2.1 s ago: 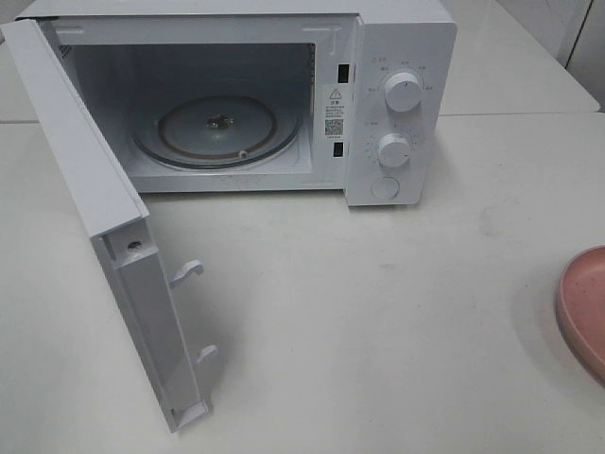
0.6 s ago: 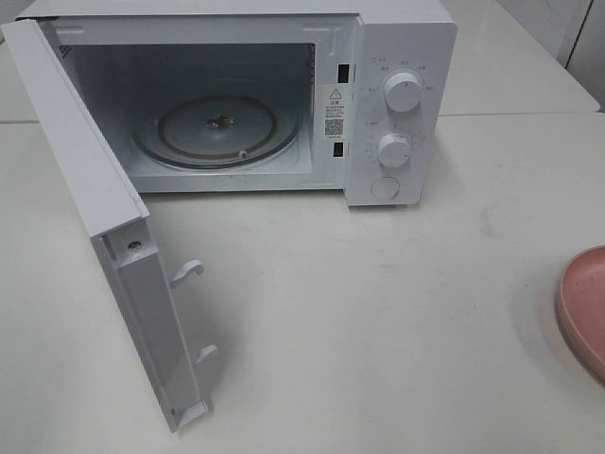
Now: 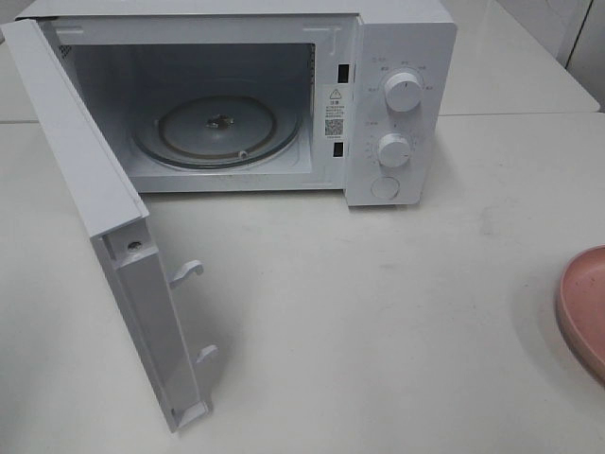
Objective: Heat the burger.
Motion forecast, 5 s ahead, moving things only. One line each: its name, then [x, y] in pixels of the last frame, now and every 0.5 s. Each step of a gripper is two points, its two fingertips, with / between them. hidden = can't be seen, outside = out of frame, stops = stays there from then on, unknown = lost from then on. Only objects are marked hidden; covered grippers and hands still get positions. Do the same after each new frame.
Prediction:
white microwave door: [104, 210] [104, 210] [104, 210] [104, 210] [104, 210] [134, 196] [169, 172] [192, 141] [197, 125] [197, 121] [197, 118]
black robot gripper: outside outside outside outside [32, 170]/[29, 242] [71, 155]/[72, 217] [122, 133]/[135, 185] [175, 105]/[210, 148] [212, 93]/[260, 129] [239, 99]/[289, 132] [266, 104]/[318, 134]

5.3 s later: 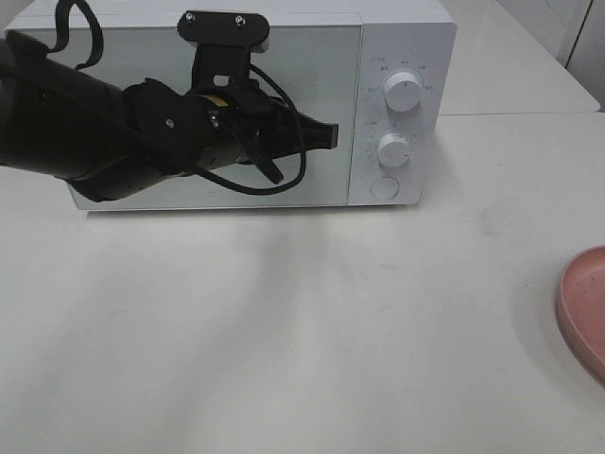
black robot gripper: [282, 108]/[336, 136] [296, 186]/[322, 228] [279, 235]/[285, 295] [90, 171]/[98, 229] outside outside outside outside outside outside outside

